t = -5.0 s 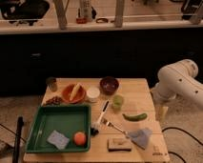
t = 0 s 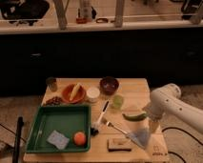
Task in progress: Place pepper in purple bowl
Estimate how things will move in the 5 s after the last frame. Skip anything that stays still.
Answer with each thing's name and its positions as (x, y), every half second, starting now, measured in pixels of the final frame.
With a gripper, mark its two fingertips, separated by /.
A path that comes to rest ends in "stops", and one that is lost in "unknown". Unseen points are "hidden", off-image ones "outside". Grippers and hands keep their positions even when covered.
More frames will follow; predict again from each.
green pepper: (135, 118) (135, 118) (135, 118) (135, 118) (135, 118) (135, 118) (135, 118) (135, 118) (135, 118) (138, 113) (141, 108)
robot's right gripper: (152, 133)/(143, 112) (151, 133)/(143, 112) (149, 132)/(142, 112) (148, 132)/(141, 112) (146, 131)/(140, 111) (145, 131)/(138, 111) (142, 129)/(135, 110) (139, 127)/(135, 114) (138, 121)/(137, 119) (141, 115)/(140, 114) (145, 110)/(144, 109)

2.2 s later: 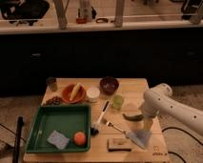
green pepper: (135, 118) (135, 118) (135, 118) (135, 118) (137, 116) (140, 111) (140, 107) (137, 104) (135, 102) (132, 99) (129, 96)
robot's right gripper: (146, 131)/(140, 111) (144, 130)/(137, 110) (141, 129)/(134, 110) (139, 124)/(136, 116) (138, 120)/(137, 119) (143, 112)/(142, 111) (146, 109)/(145, 107) (143, 103)/(142, 101) (140, 98)/(139, 97) (137, 94)/(136, 93) (133, 90)/(133, 89)

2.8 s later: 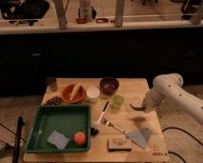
green pepper: (141, 108) (139, 105) (136, 103) (133, 100) (130, 97) (127, 94) (124, 92) (121, 89) (119, 86) (116, 83) (113, 81)
robot's right gripper: (145, 110)/(144, 109) (143, 104)/(142, 103) (140, 100)/(140, 99) (138, 96)/(137, 95) (135, 91)/(134, 90) (132, 89)/(131, 88) (128, 86)/(127, 85) (124, 84)/(123, 83) (120, 83)/(120, 82) (119, 83)/(118, 81) (116, 82)/(116, 81)

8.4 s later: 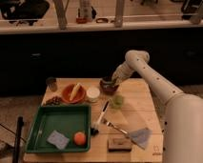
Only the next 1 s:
robot's right gripper: (115, 85)/(113, 82) (115, 86)/(112, 81) (117, 89)/(110, 77)

